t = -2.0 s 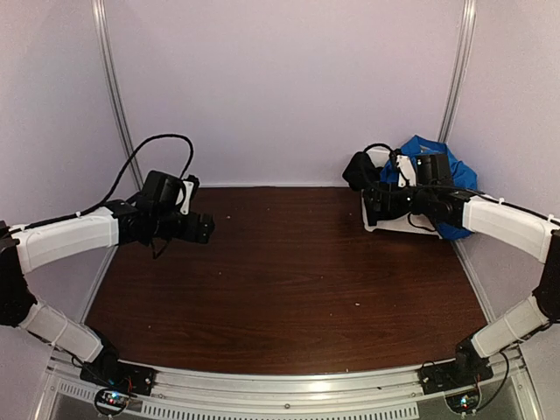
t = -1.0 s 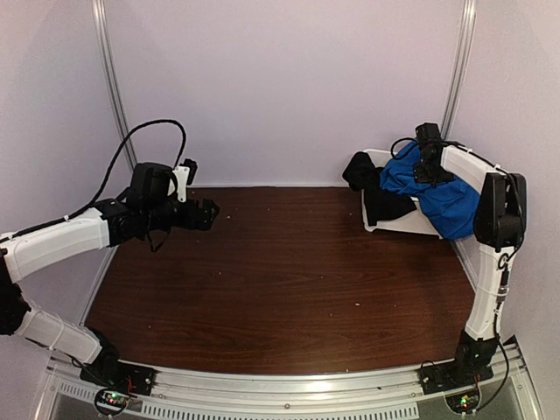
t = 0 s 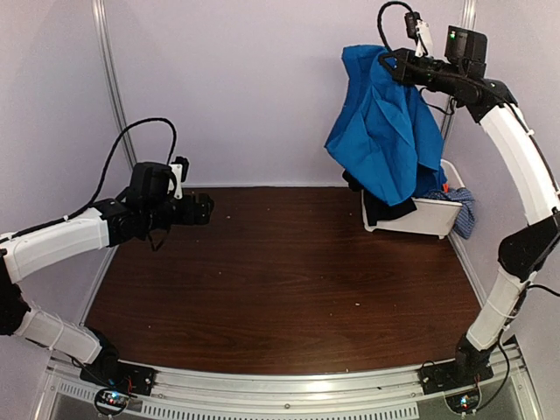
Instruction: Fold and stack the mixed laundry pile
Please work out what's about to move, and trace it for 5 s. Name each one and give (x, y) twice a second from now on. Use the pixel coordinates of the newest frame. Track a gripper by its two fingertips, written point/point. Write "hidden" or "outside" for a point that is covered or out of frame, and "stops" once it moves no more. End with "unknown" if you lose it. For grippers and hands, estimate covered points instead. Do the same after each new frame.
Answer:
blue pleated skirt: (385, 127) (340, 172) (299, 187) (260, 180) (273, 240) (302, 313) (302, 313) (301, 314) (296, 315) (293, 314) (289, 304)
robot's left gripper: (181, 203)/(213, 204) (154, 187)/(187, 180) (164, 196)/(195, 191) (137, 193)/(165, 180) (154, 210)/(180, 201) (209, 251)/(232, 262) (250, 278)/(263, 313) (276, 274)/(282, 297) (237, 282)/(239, 285) (229, 284)/(232, 288) (218, 274)/(222, 278)
robot's right gripper: (379, 58)/(380, 59) (331, 45)/(331, 45) (326, 104)/(326, 104) (257, 81)/(257, 81) (328, 222)/(347, 228) (331, 230)/(352, 227) (322, 215)/(341, 213) (327, 213)/(345, 210) (313, 220)/(327, 210) (279, 234)/(284, 217) (276, 241)/(277, 241)

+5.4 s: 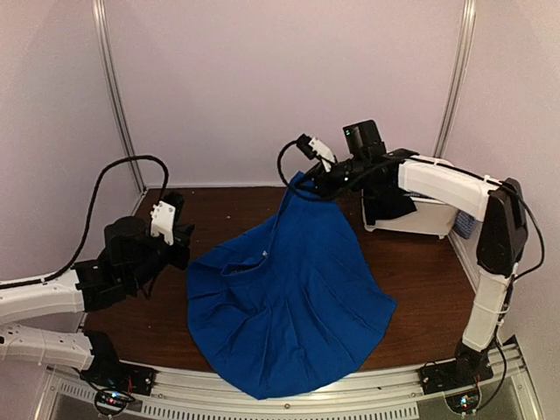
blue pleated skirt: (287, 296) (315, 255) (320, 247) (324, 266) (323, 264) (324, 262) (325, 264) (307, 263) (251, 305) (238, 321) (238, 321)
robot's left gripper: (191, 226)/(194, 227) (209, 254)/(231, 279) (237, 246)/(255, 274) (247, 253)/(261, 287) (265, 262)/(274, 296) (282, 278)/(289, 314) (282, 265)/(290, 284) (256, 235)/(256, 235) (196, 216)/(197, 216) (183, 262)/(183, 262) (182, 260)/(182, 260)
robot's right gripper: (297, 185)/(298, 184) (310, 166)/(310, 165) (308, 168)/(309, 167) (324, 148)/(324, 147) (321, 158)/(321, 157) (320, 159)/(320, 158) (319, 161)/(319, 160) (320, 174)/(320, 173) (320, 230)/(324, 225) (294, 242)/(302, 238) (272, 248)/(282, 245)

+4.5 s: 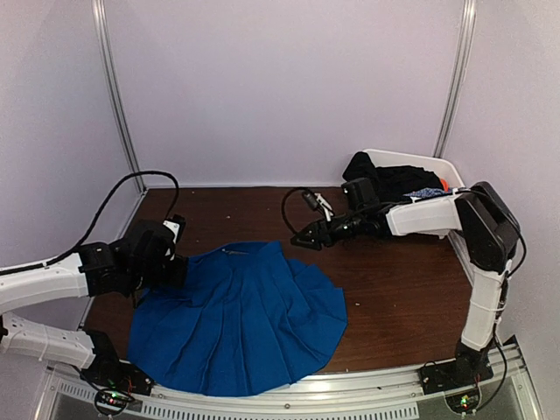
blue pleated skirt: (238, 321) (238, 321) (238, 319) (243, 274) (247, 200) (243, 239) (257, 257) (263, 265) (255, 269) (221, 271) (218, 271)
robot's left gripper: (183, 262)/(183, 262) (182, 259)/(182, 259) (182, 251)/(182, 251) (164, 202)/(164, 202) (154, 163)/(154, 163) (158, 150)/(158, 150) (160, 202)/(186, 201) (195, 247)/(214, 248) (204, 247)/(214, 247) (219, 207)/(234, 209) (205, 249)/(219, 251)
robot's right gripper: (292, 241)/(300, 238) (271, 249)/(282, 246) (274, 246)/(274, 246) (292, 188)/(292, 187) (316, 134)/(316, 134) (316, 128)/(317, 128) (312, 205)/(330, 203) (304, 233)/(316, 230) (295, 261)/(307, 258) (279, 233)/(290, 231) (281, 260)/(291, 258)

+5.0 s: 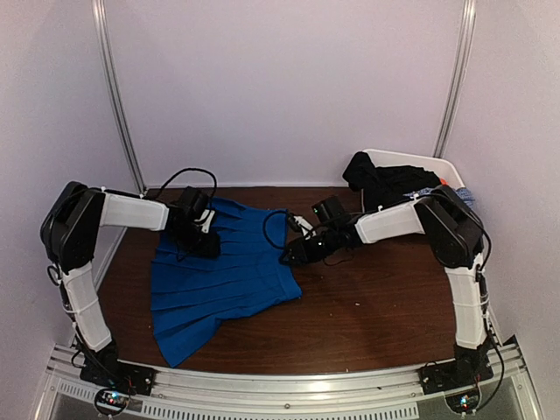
blue pleated skirt: (218, 271) (231, 266) (247, 264) (248, 264) (249, 269) (250, 273) (251, 277) (253, 277) (255, 277) (260, 271) (258, 268)
robot's left gripper: (205, 250)/(219, 253) (252, 243)/(263, 246) (221, 229)/(243, 236) (213, 277)/(228, 284) (209, 313)/(223, 319) (193, 295)/(211, 303) (189, 305)/(208, 314) (216, 326)/(233, 352) (211, 331)/(229, 355) (213, 320)/(213, 320) (192, 277)/(192, 277)
robot's right gripper: (281, 261)/(291, 259) (318, 275)/(326, 274) (305, 279)/(314, 268) (291, 292)/(299, 281) (299, 320)/(305, 309) (302, 332)/(307, 313) (308, 327)/(309, 325) (310, 312)/(310, 312) (316, 312)/(317, 311) (314, 313)/(314, 313) (307, 294)/(307, 293)

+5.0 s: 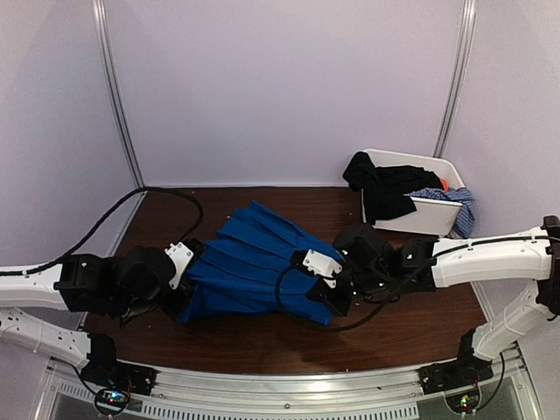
blue pleated skirt: (258, 269) (256, 260) (266, 252) (256, 263) (258, 260) (263, 258) (258, 261) (258, 261) (250, 267) (244, 267) (244, 267)
robot's left gripper: (193, 283)/(193, 283) (222, 229)/(223, 229) (253, 215)/(254, 215) (238, 236)/(238, 236) (250, 202)/(250, 202) (255, 231)/(255, 231) (251, 200)/(261, 208) (213, 240)/(228, 245) (211, 234)/(223, 237) (248, 233)/(263, 241) (253, 262)/(269, 271)
robot's right gripper: (308, 296)/(308, 296) (311, 259)/(311, 259) (321, 248)/(321, 248) (307, 267)/(307, 266) (317, 255)/(317, 254) (319, 266)/(319, 266) (297, 285)/(308, 279) (316, 271)/(324, 270) (282, 312)/(289, 309) (300, 268)/(308, 272) (289, 266)/(297, 272)

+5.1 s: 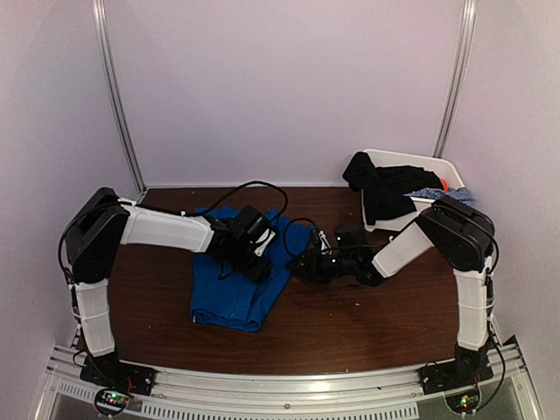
blue pleated skirt: (244, 267) (244, 267) (246, 267) (249, 268) (251, 268) (252, 268) (252, 268) (255, 269) (258, 270) stops
robot's left gripper: (253, 266)/(268, 275) (256, 269)/(256, 269) (259, 261)/(259, 261) (274, 263)/(274, 263) (257, 270)/(267, 275) (257, 287)/(269, 292) (264, 292)/(265, 292) (270, 278)/(270, 278) (281, 277)/(281, 277) (283, 293)/(285, 294) (284, 297)/(290, 299)
robot's right gripper: (287, 266)/(294, 272) (291, 269)/(292, 270) (290, 268)/(290, 268) (290, 267)/(290, 267) (300, 276)/(305, 282) (285, 285)/(291, 293) (281, 286)/(282, 288) (281, 287)/(281, 287) (281, 287)/(281, 287) (299, 289)/(303, 294) (304, 242)/(311, 247)

